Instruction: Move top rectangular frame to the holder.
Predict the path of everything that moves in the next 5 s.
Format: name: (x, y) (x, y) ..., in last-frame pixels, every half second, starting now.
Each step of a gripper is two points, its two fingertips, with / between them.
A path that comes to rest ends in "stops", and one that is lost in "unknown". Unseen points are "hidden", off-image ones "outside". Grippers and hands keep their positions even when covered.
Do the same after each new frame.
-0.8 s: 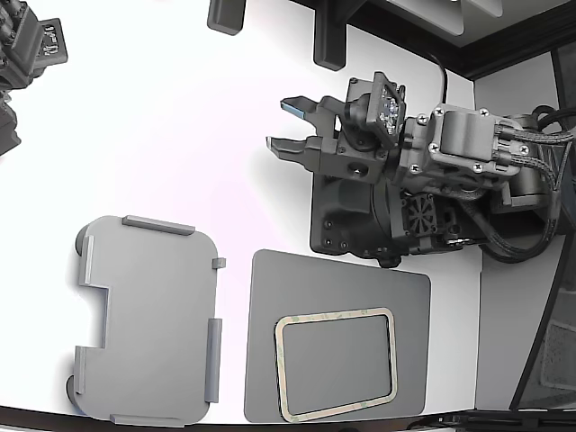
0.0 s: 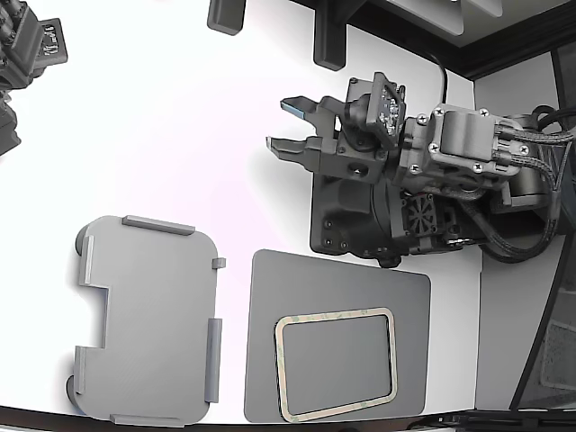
beige rectangular frame: (337, 363) (337, 363) (337, 363) (337, 363) (337, 363) (337, 363) (337, 363) (337, 363) (338, 364) (334, 374) (300, 404)
robot gripper: (267, 142)/(281, 104) (268, 135)/(282, 96) (269, 132)/(283, 91) (268, 202)/(276, 155) (295, 299)/(300, 254) (329, 340)/(330, 305) (325, 338)/(323, 307) (316, 330)/(312, 301) (313, 324)/(311, 303) (314, 324)/(314, 316) (299, 341)/(302, 335)

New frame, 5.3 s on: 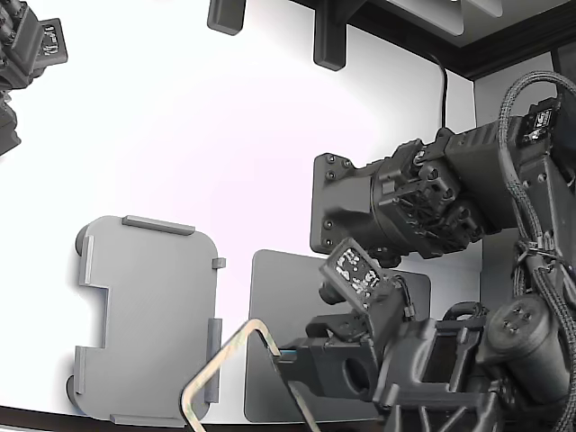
beige rectangular frame: (261, 430) (161, 350) (158, 326) (150, 321) (157, 321) (157, 321) (155, 320) (152, 319) stops
robot gripper: (273, 358)/(277, 353) (206, 311)/(208, 305) (203, 291)/(205, 285) (198, 290)/(201, 284) (205, 292)/(208, 286) (205, 291)/(208, 285) (202, 290)/(206, 284) (203, 282)/(214, 273) (227, 217)/(255, 203) (275, 113)/(296, 80) (283, 121)/(296, 82)

